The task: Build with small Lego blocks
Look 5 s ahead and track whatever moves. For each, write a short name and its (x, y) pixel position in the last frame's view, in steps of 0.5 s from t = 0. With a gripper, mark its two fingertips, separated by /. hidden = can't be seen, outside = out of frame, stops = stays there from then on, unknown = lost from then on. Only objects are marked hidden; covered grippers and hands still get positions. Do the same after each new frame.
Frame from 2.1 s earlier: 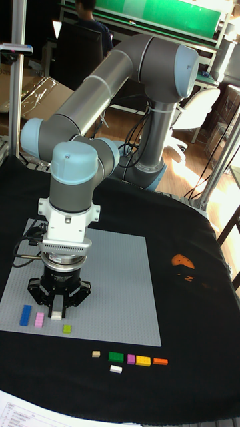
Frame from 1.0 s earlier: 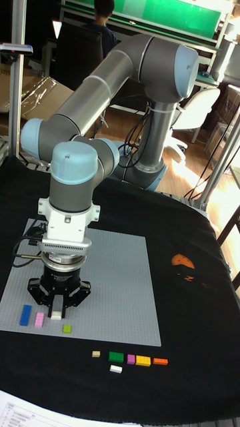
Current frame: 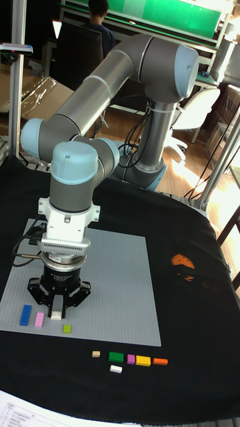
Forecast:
blue Lego brick: (25, 315) (25, 315) (26, 315) (26, 313) (27, 311) (25, 311) (23, 311) (23, 311) (24, 312) stops
light pink Lego brick: (39, 320) (39, 320) (39, 319) (40, 317) (40, 316) (39, 316) (37, 316) (36, 316) (37, 316) stops
lime green Lego brick: (67, 329) (67, 329) (67, 328) (67, 326) (67, 325) (66, 325) (64, 325) (64, 325) (65, 326) stops
black two-finger gripper: (49, 317)/(63, 318) (49, 317)/(63, 318) (50, 316)/(63, 317) (50, 315)/(64, 315) (50, 313)/(64, 314) (48, 314)/(64, 314) (44, 315)/(65, 316) (44, 316)/(64, 317) (46, 315)/(64, 316) (49, 315)/(63, 316) (49, 316)/(63, 317)

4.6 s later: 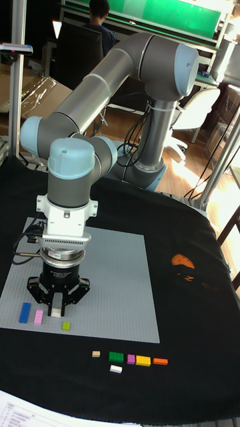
white Lego brick: (56, 313) (55, 313) (55, 313) (54, 313) (55, 313) (56, 313) (57, 312) (58, 310) (59, 309) stops
black two-finger gripper: (49, 315)/(63, 316) (48, 316)/(62, 317) (48, 317)/(62, 318) (47, 318)/(61, 319) (47, 318)/(62, 318) (48, 317)/(62, 318) (49, 316)/(63, 317) (51, 315)/(65, 316) (52, 313)/(66, 314) stops

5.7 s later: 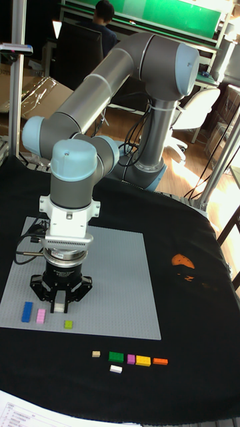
black two-finger gripper: (52, 312)/(66, 313) (51, 312)/(65, 312) (51, 312)/(64, 312) (49, 313)/(65, 313) (47, 314)/(65, 314) (48, 314)/(62, 314) (49, 314)/(63, 315) (51, 315)/(64, 315) (52, 315)/(66, 316) (53, 316)/(67, 316) (54, 316)/(68, 316)

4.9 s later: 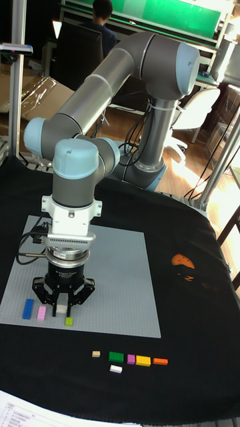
black two-finger gripper: (54, 316)/(68, 316) (54, 315)/(68, 315) (54, 314)/(68, 314) (53, 311)/(67, 312) (53, 309)/(67, 310) (53, 310)/(67, 311) (53, 311)/(67, 312) (53, 312)/(66, 313) (53, 313)/(67, 314) (54, 314)/(67, 315) (54, 315)/(68, 316)

